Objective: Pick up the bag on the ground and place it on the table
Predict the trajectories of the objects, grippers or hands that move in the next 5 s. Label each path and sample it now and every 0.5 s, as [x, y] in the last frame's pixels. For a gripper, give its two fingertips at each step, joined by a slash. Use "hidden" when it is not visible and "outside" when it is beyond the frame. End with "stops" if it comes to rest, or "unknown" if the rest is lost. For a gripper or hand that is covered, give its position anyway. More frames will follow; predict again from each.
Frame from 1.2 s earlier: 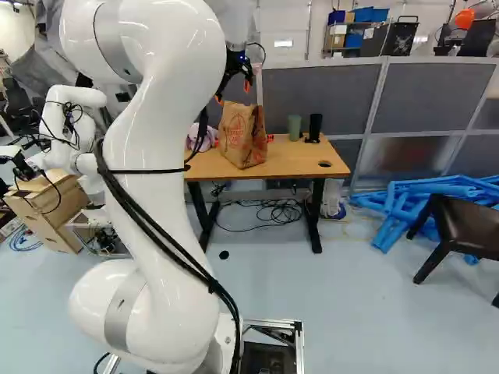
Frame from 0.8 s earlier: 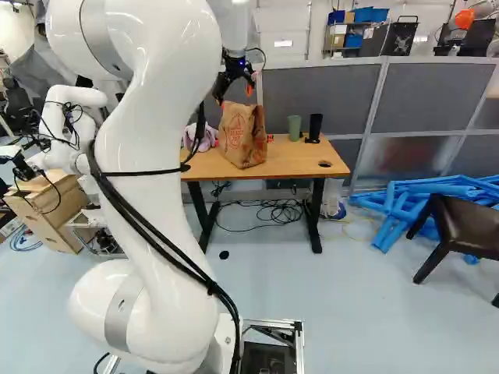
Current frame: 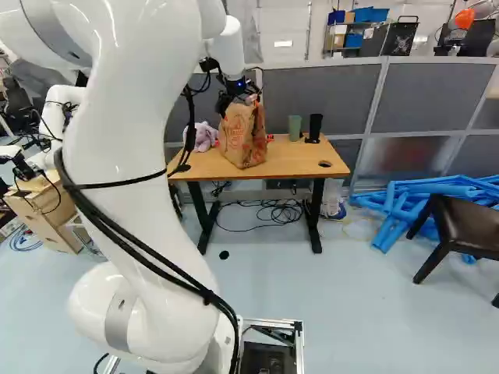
robot's right gripper: [226, 122]/[252, 109] [228, 133]/[256, 121] [228, 146]/[257, 136] [224, 157]/[255, 151] [219, 167]/[252, 164] [215, 175]/[249, 174] [212, 179]/[247, 179] stops

